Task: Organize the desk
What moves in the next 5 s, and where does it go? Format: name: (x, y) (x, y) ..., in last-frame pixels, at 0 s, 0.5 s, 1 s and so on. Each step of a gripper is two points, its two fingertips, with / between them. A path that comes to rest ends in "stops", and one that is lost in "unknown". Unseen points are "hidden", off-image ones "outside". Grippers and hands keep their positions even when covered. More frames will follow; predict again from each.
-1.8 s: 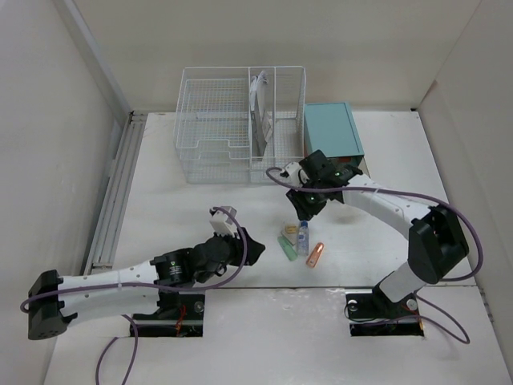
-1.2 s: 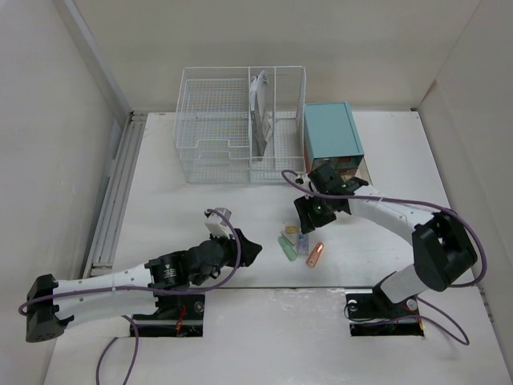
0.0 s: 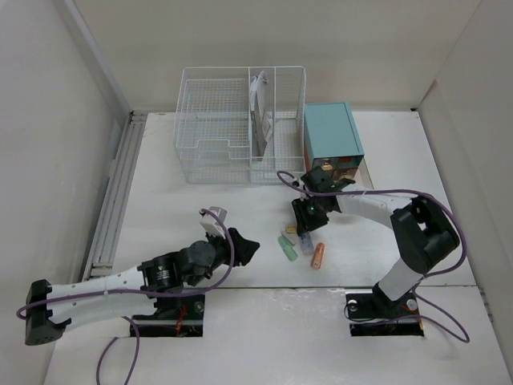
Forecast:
clear spray bottle with blue cap: (305, 238) (303, 214) (325, 181) (349, 174) (357, 175) (355, 176) hidden hidden hidden hidden hidden
robot's left gripper: (247, 240)/(258, 243) (247, 239)/(258, 243) (250, 241)/(261, 245) (252, 242)/(264, 246) (252, 243)/(263, 246) (255, 243)/(266, 247) stops
robot's right gripper: (300, 233)/(308, 230) (296, 209)/(304, 205) (318, 171)/(326, 167) (353, 157)/(363, 154) (346, 169)/(366, 161) (367, 178)/(367, 178) (366, 196)/(366, 196) (358, 186)/(358, 186) (356, 181)/(356, 181) (355, 182)/(355, 182) (356, 185)/(356, 185)

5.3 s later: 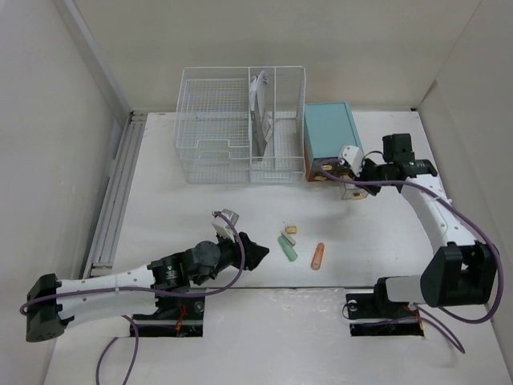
clear drawer with gold handle: (353, 180) (355, 187) (355, 185) (354, 182) (350, 168) (349, 161) stops
robot's left gripper: (256, 243)/(268, 248) (256, 243)/(268, 248) (256, 243)/(268, 248) (259, 245)/(270, 250) (260, 238)/(278, 247) (263, 240)/(282, 250) (275, 243)/(295, 249) (287, 241)/(301, 241) (285, 240)/(300, 239) (284, 236)/(296, 235) (286, 238)/(289, 237)
robot's right gripper: (356, 186)/(356, 186) (356, 193)/(356, 193) (358, 184)/(358, 184) (361, 210)/(361, 210) (356, 195)/(356, 195) (355, 175)/(355, 175) (354, 171)/(354, 171) (359, 161)/(371, 148) (356, 167)/(365, 158) (361, 165)/(362, 164) (355, 173)/(375, 160)

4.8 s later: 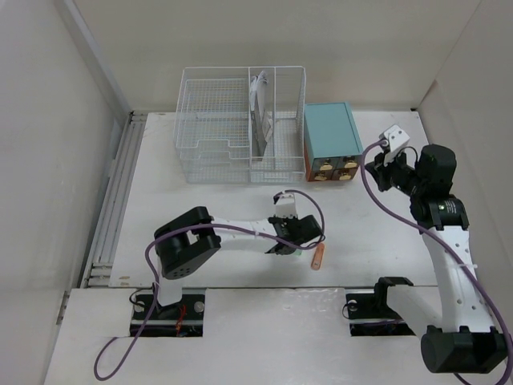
clear drawer with gold handle: (345, 174) (345, 174) hidden (345, 174) (345, 174) (345, 174) (345, 174) (345, 176) (347, 185) (348, 189) (348, 190)
robot's left gripper: (288, 236)/(292, 236) (278, 237)/(282, 237) (266, 233)/(270, 232) (270, 231)/(274, 230) (270, 231)/(274, 231) (270, 232)/(274, 232) (272, 231)/(276, 231) (272, 232)/(276, 232) (277, 229)/(281, 229) (285, 222)/(290, 223) (311, 198)/(316, 198)
robot's right gripper: (365, 164)/(365, 164) (343, 184)/(359, 174) (318, 190)/(327, 188) (341, 186)/(351, 188) (341, 190)/(349, 196) (337, 177)/(344, 184) (337, 173)/(343, 179) (340, 175)/(344, 180) (344, 193)/(349, 197) (344, 204)/(352, 210) (343, 205)/(350, 209)

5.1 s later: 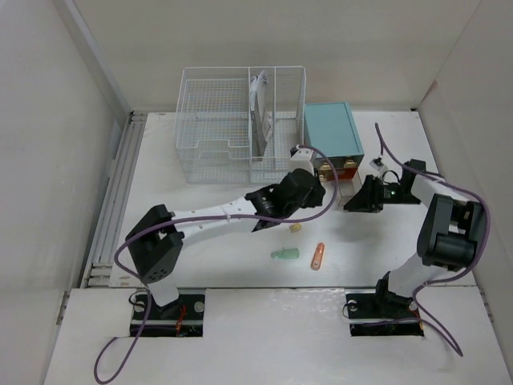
robot's left gripper: (320, 190)/(324, 191) (339, 176)/(342, 177) (347, 181)/(351, 182) (347, 177)/(363, 182) (344, 190)/(345, 191) (267, 208)/(283, 218) (245, 228)/(260, 235) (241, 231)/(257, 238) (239, 235)/(254, 241) (243, 242)/(258, 246) (258, 243)/(274, 251)
robot's right gripper: (344, 207)/(348, 209) (353, 196)/(353, 196) (369, 177)/(369, 177) (382, 164)/(382, 164) (373, 189)/(384, 174) (335, 231)/(332, 213) (301, 224)/(298, 215) (297, 229)/(293, 218) (296, 232)/(294, 226) (310, 204)/(310, 199) (344, 185)/(346, 180)

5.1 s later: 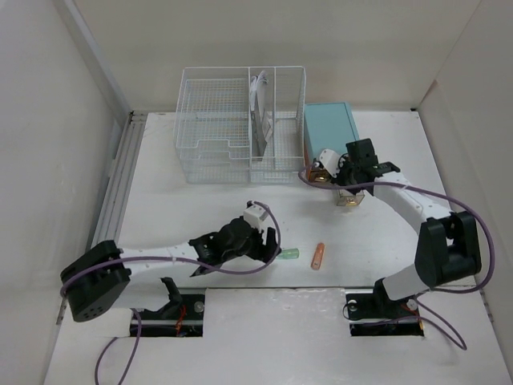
clear drawer with gold handle: (348, 190) (348, 190) (348, 190) (348, 189) (345, 176) hidden (345, 174) stops
robot's left gripper: (264, 240)/(281, 249) (274, 236)/(290, 247) (277, 236)/(293, 248) (281, 230)/(296, 242) (274, 224)/(289, 235) (275, 230)/(290, 240) (312, 224)/(320, 226) (322, 200)/(330, 197) (318, 187)/(327, 181) (315, 183)/(323, 177) (319, 179)/(324, 175)
robot's right gripper: (346, 186)/(348, 182) (348, 186)/(356, 175) (351, 201)/(352, 199) (355, 206)/(355, 206) (352, 189)/(352, 189) (348, 179)/(348, 179) (355, 180)/(355, 179) (362, 169)/(385, 153) (363, 165)/(382, 156) stops

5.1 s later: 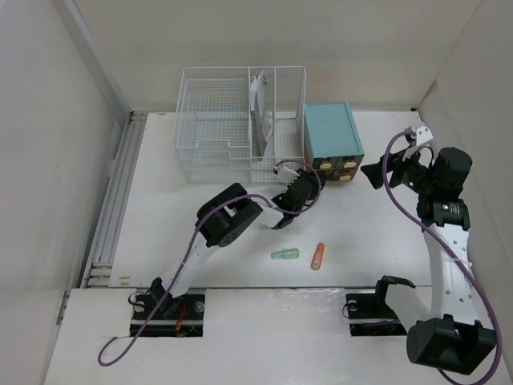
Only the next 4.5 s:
robot's left gripper: (321, 179)/(324, 176) (322, 184)/(324, 182) (322, 202)/(324, 200) (315, 200)/(326, 196) (282, 221)/(289, 224) (247, 231)/(256, 233) (246, 235)/(255, 236) (242, 235)/(251, 236) (238, 235)/(246, 237) (235, 236)/(243, 237)
robot's right gripper: (362, 165)/(380, 157) (361, 166)/(379, 158) (361, 166)/(379, 158) (358, 177)/(376, 161) (354, 231)/(350, 211) (332, 255)/(320, 242) (324, 262)/(309, 254) (323, 265)/(309, 258) (322, 266)/(309, 262) (318, 262)/(311, 260)

